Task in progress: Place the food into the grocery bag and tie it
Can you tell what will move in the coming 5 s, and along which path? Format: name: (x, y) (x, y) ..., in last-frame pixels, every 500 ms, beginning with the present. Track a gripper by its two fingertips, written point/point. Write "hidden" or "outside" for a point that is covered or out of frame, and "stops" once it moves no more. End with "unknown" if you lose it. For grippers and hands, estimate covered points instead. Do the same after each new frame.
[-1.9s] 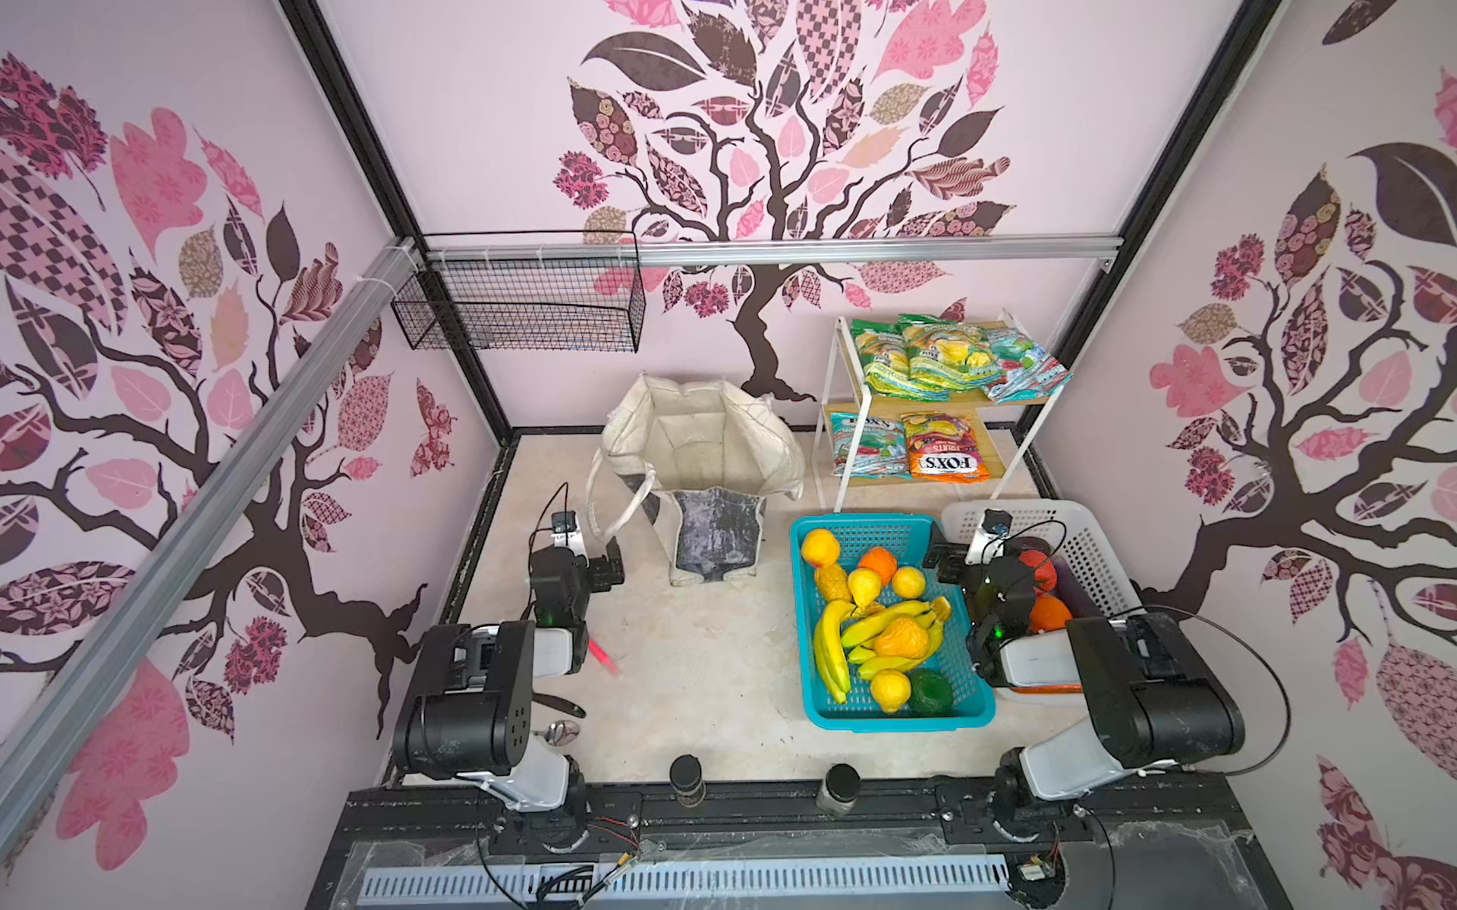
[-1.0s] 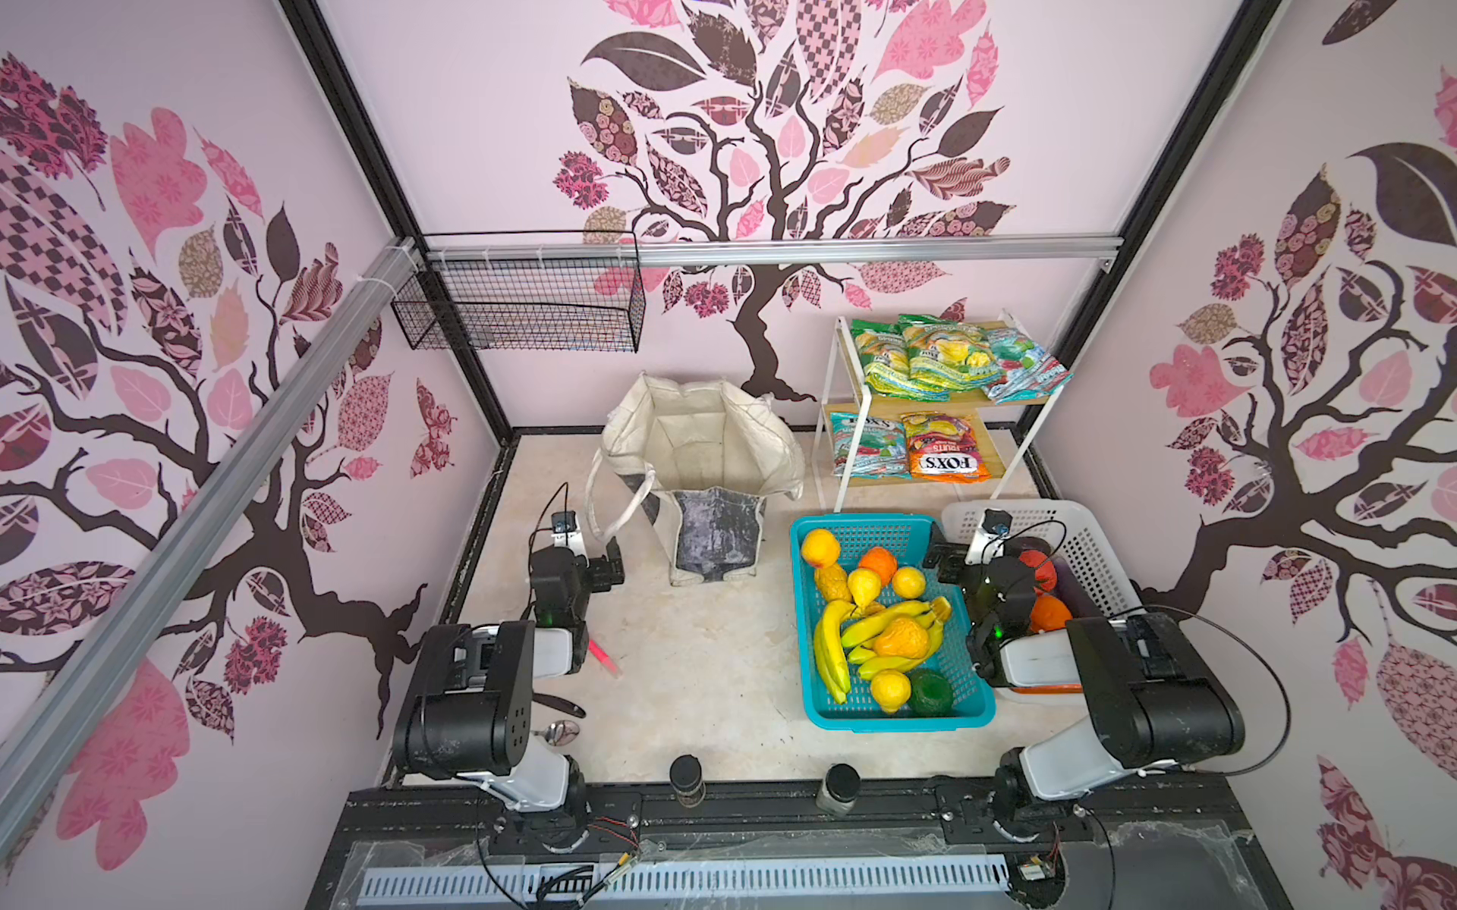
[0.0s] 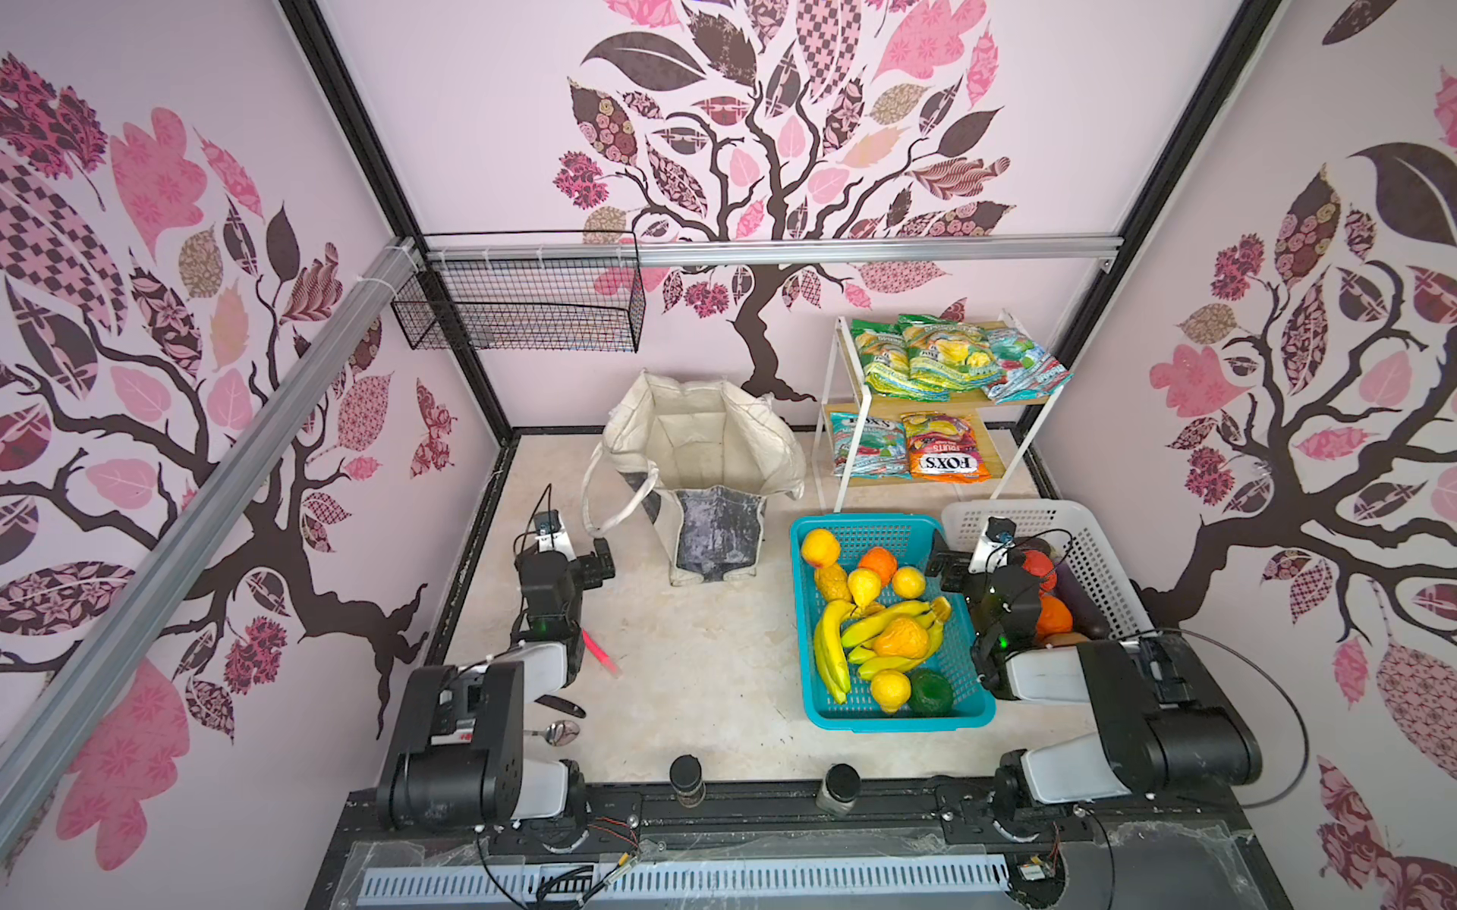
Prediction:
cream canvas tote bag: (701, 473) (701, 473) (701, 473) (701, 473) (701, 473) (700, 473) (696, 484) (694, 510) (682, 512) (687, 522) (697, 538)
robot's left gripper: (544, 542)/(598, 532) (523, 550)/(581, 534) (537, 529)/(586, 506) (678, 496)/(739, 505) (735, 466)/(790, 493) (755, 467)/(795, 495) (759, 490)/(760, 491) (748, 529)/(749, 529) (705, 520)/(706, 521) (725, 554)/(726, 556) (755, 563)/(771, 578)
robot's right gripper: (936, 531)/(991, 536) (933, 529)/(982, 537) (917, 526)/(956, 530) (882, 548)/(913, 545) (878, 539)/(906, 541) (885, 538)/(919, 539) (878, 541)/(909, 542) (862, 546)/(887, 549) (833, 558)/(857, 560) (830, 552)/(854, 556) (838, 547)/(866, 551)

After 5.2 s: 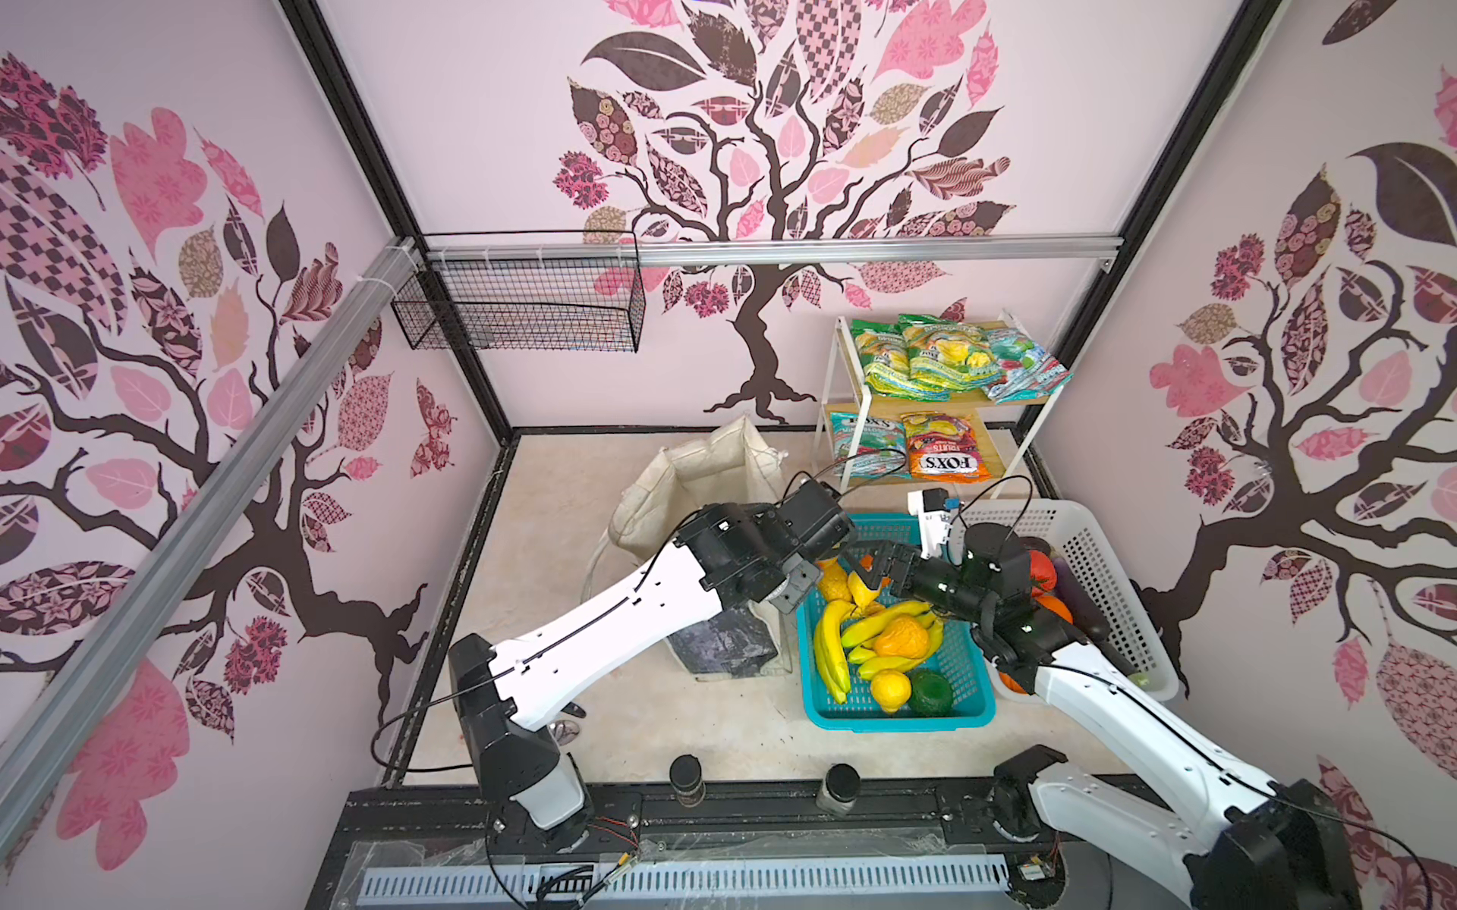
robot's left gripper: (756, 545)/(792, 574) (677, 473)/(748, 491) (569, 533)/(630, 519) (632, 536)/(639, 534) (682, 479)/(683, 478) (601, 497)/(602, 497) (597, 530)/(598, 530) (623, 538)/(624, 537) (619, 536)/(620, 536) (603, 540)/(605, 539) (596, 541)/(597, 541)
robot's right gripper: (841, 547)/(870, 550) (837, 516)/(868, 521) (764, 525)/(806, 524) (765, 529)/(776, 529) (711, 501)/(713, 501) (780, 530)/(781, 530) (815, 542)/(817, 542) (808, 552)/(810, 552) (790, 552)/(808, 551) (810, 529)/(857, 525) (862, 553)/(913, 551)

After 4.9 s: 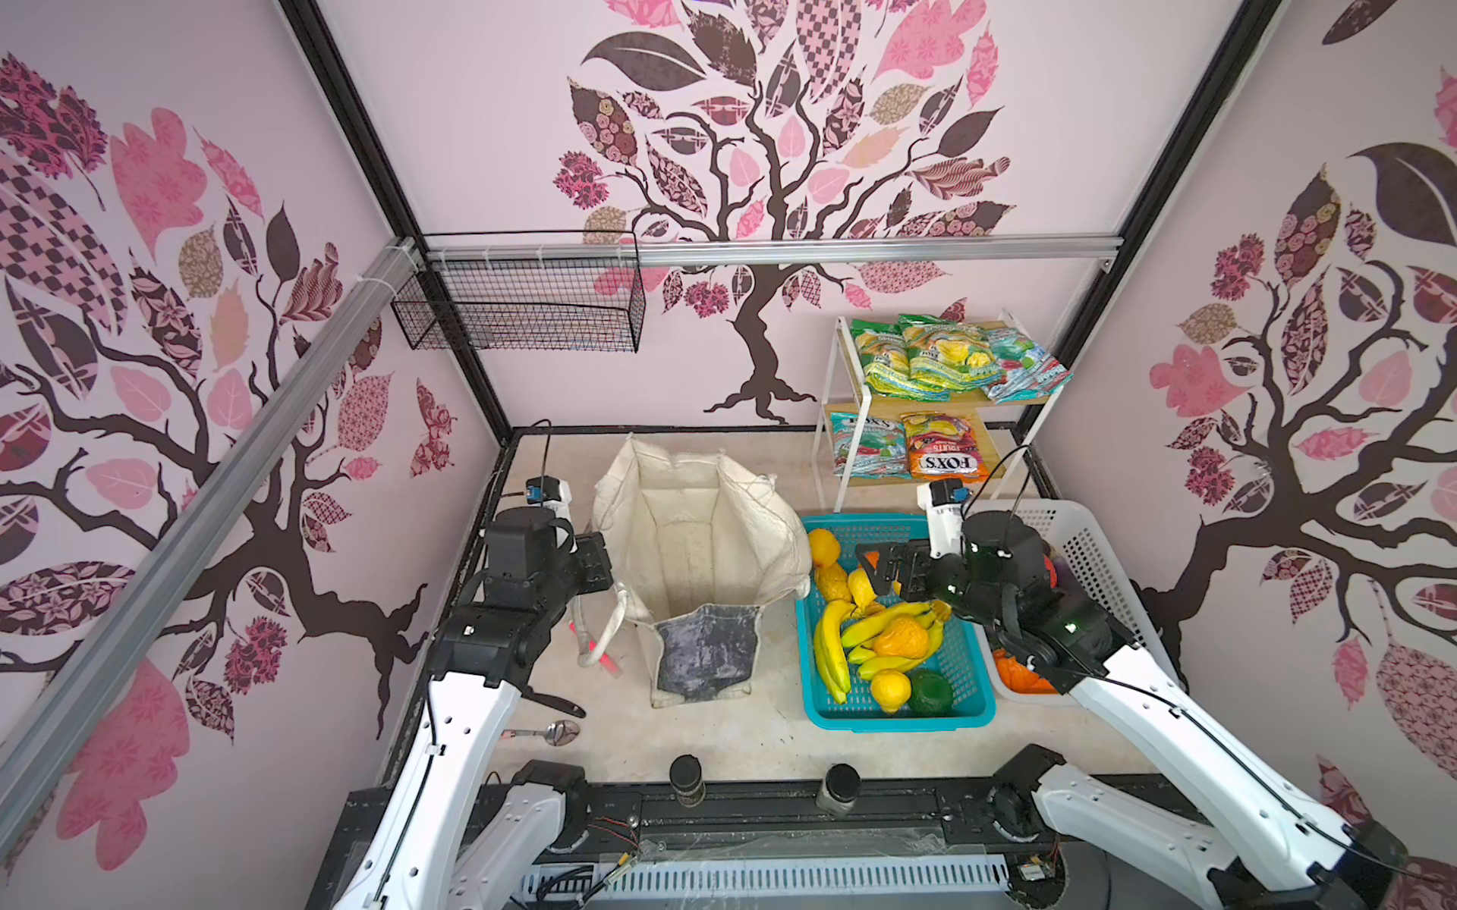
orange-yellow mango: (902, 639) (902, 639) (902, 639) (901, 639) (897, 631) (870, 601) (767, 577) (690, 567) (682, 595) stops
robot's right gripper: (856, 548)/(907, 544) (884, 603)/(940, 608) (879, 634)/(933, 639) (874, 630)/(924, 637) (880, 628)/(918, 634) (882, 562)/(920, 567) (781, 503)/(817, 499) (670, 547)/(706, 534) (663, 584)/(695, 570) (659, 590)/(692, 577) (658, 590)/(705, 571)

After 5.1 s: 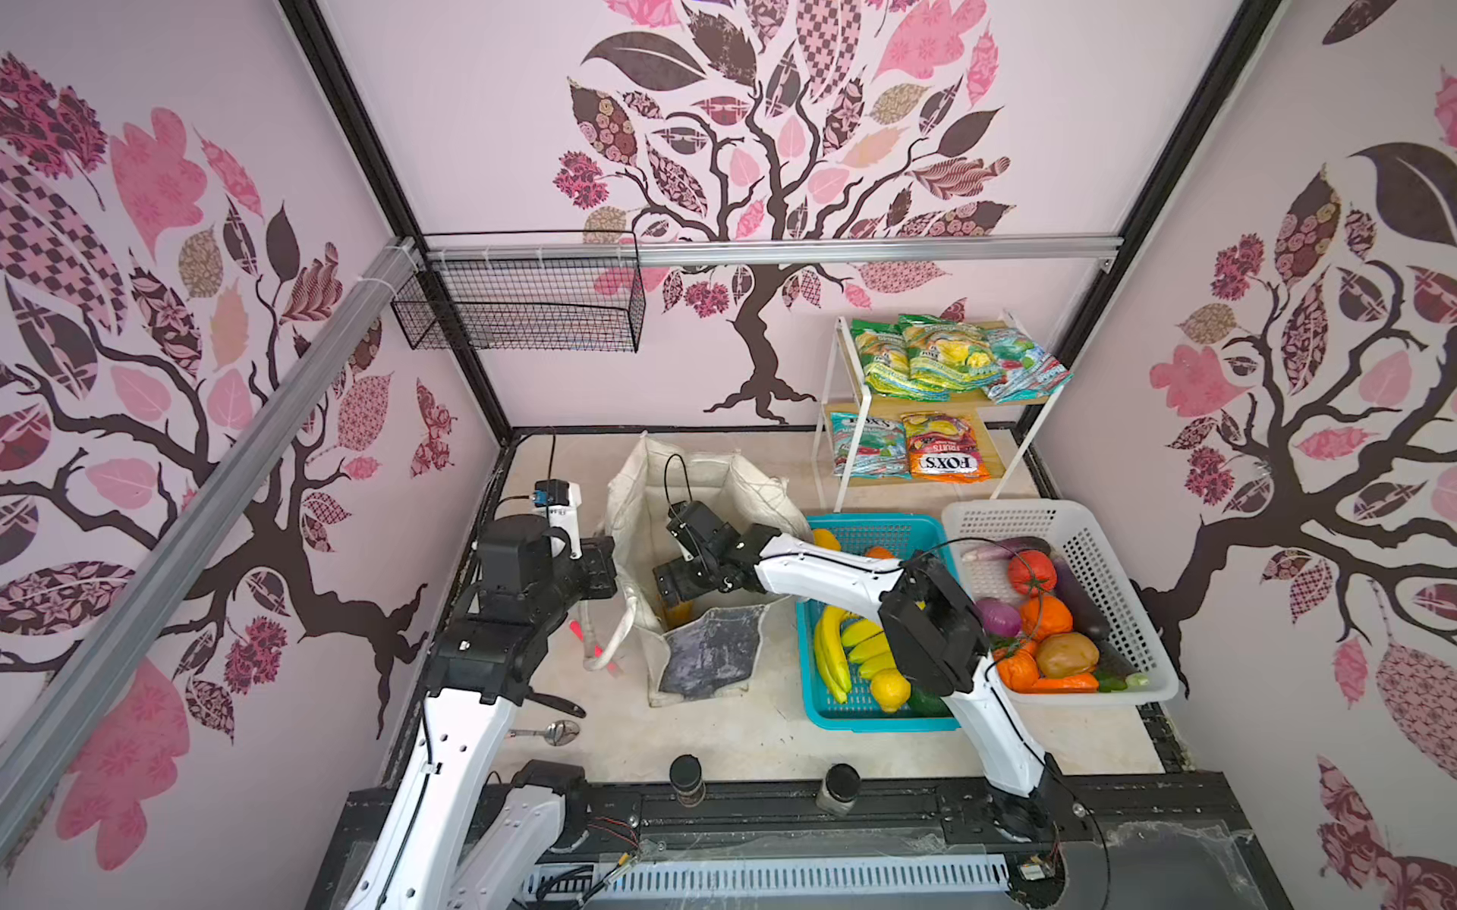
small yellow pear: hidden (863, 587) (863, 587) (863, 587) (863, 587) (863, 587) (863, 587) (863, 587) (870, 572) (833, 563) (763, 565)
robot's right gripper: (659, 585)/(707, 565) (701, 531)/(752, 507) (816, 546)/(864, 532) (864, 566)/(902, 567) (859, 564)/(893, 572) (851, 565)/(888, 574) (845, 576)/(883, 586) (845, 579)/(874, 587) (852, 559)/(880, 567) (841, 516)/(870, 517) (737, 525)/(768, 515)

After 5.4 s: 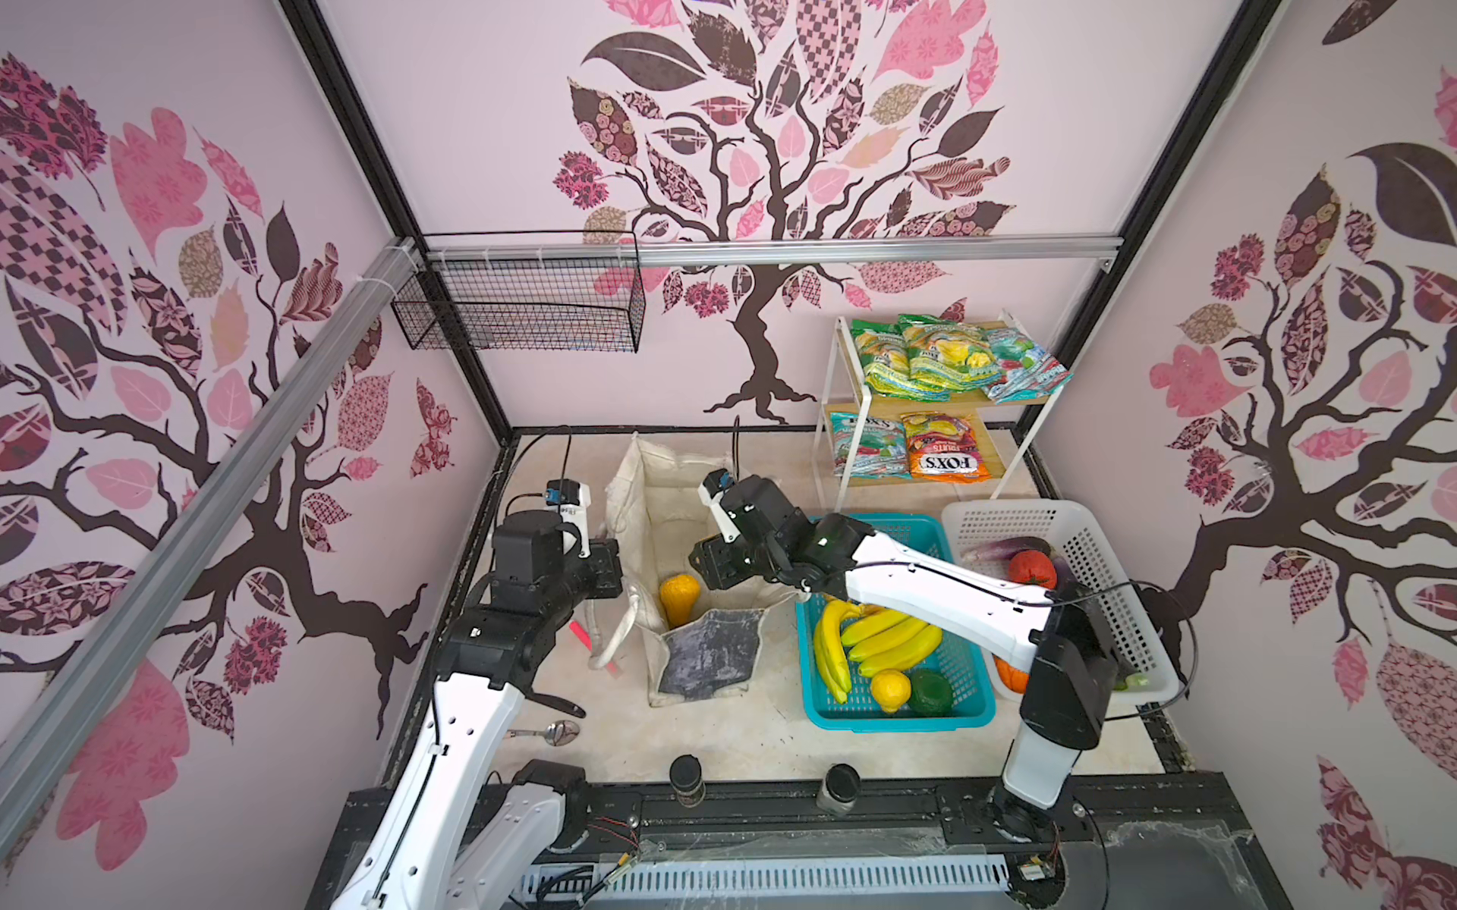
small yellow pear: (708, 566) (708, 594) (708, 609) (697, 617) (687, 626) stops
robot's right gripper: (691, 559)/(723, 545) (688, 597)/(717, 582) (698, 616)/(727, 601) (694, 623)/(729, 604) (687, 616)/(734, 590) (708, 555)/(761, 531) (799, 537)/(851, 529) (846, 529)/(895, 537) (828, 533)/(870, 550) (816, 534)/(854, 554) (808, 543)/(842, 565)

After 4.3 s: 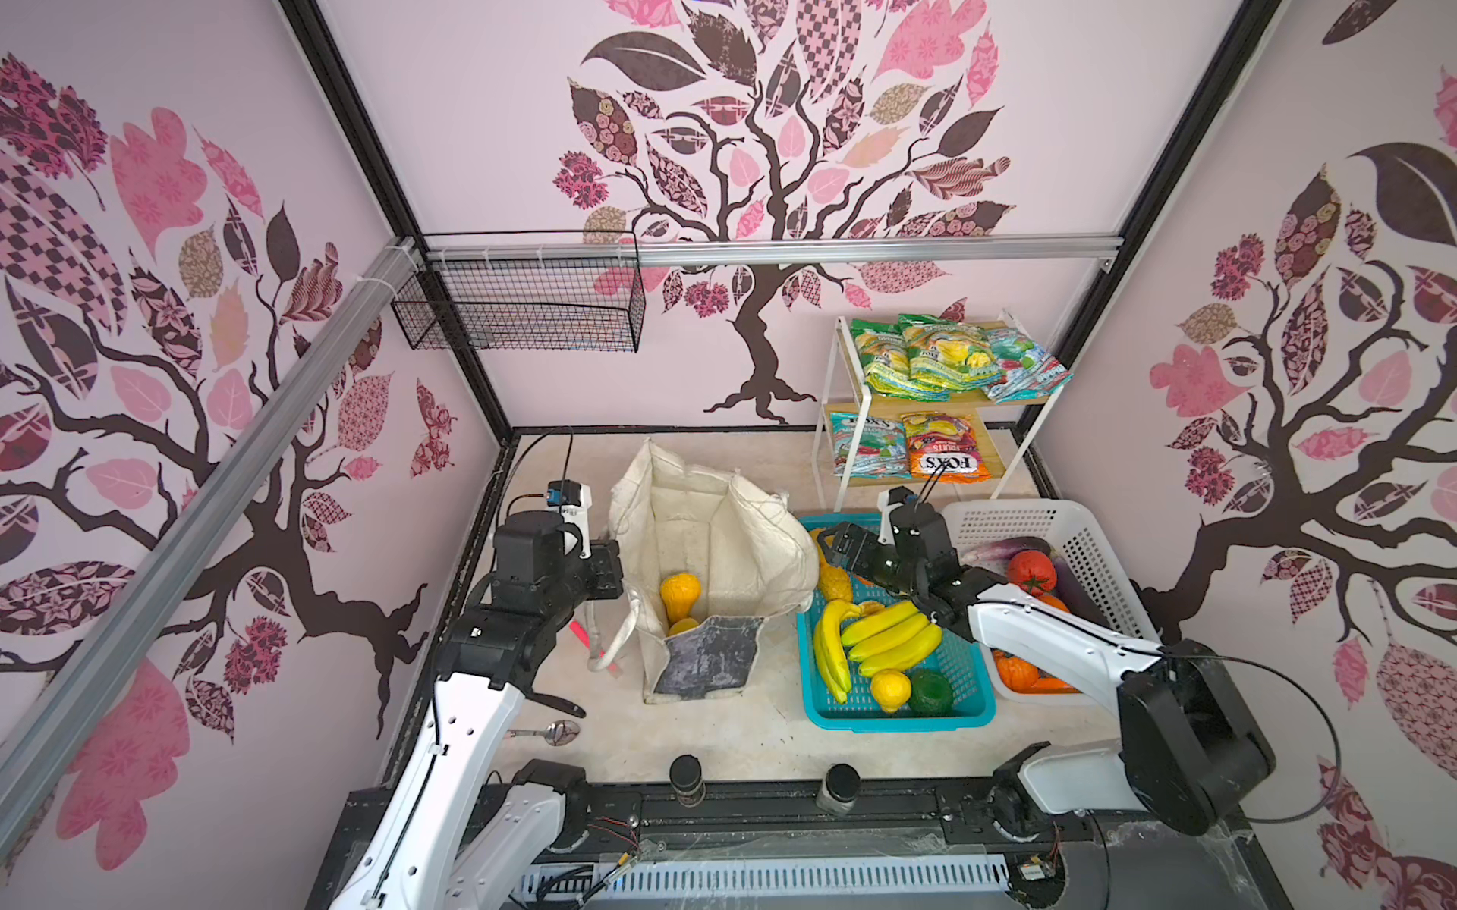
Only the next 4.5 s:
round yellow lemon: (822, 548) (823, 548) (825, 548) (829, 549) (838, 546) (852, 529) (793, 533) (710, 581) (692, 609) (687, 614)
robot's right gripper: (820, 535)/(860, 554) (811, 544)/(846, 565) (805, 539)/(837, 559) (805, 539)/(831, 556) (816, 544)/(839, 558) (850, 528)/(876, 539) (776, 527)/(805, 525) (689, 599)/(717, 587) (676, 628)/(702, 614) (667, 620)/(697, 604)

